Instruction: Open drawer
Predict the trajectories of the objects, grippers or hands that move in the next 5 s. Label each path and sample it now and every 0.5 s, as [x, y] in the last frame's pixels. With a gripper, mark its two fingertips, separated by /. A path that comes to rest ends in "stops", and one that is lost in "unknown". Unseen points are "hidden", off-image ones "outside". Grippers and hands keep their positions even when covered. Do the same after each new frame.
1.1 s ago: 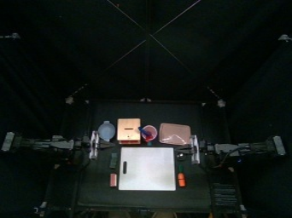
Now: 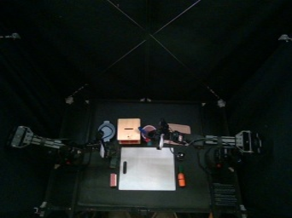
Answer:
wooden drawer with red front: [129, 135] [129, 135] [129, 135] [129, 135] [129, 135] [129, 136] [129, 138] [129, 142] [129, 144] stops
left gripper: [118, 150]/[118, 151] [125, 147]/[125, 148] [128, 146]/[128, 147] [130, 144]/[130, 145] [130, 143]/[130, 144] [130, 144]/[130, 145] [130, 147]/[130, 148] [130, 151]/[131, 152] [130, 154]/[131, 155] [130, 155]/[131, 156] [132, 157]/[132, 158]
right gripper: [147, 138]/[147, 137] [131, 128]/[131, 127] [126, 126]/[126, 124] stops

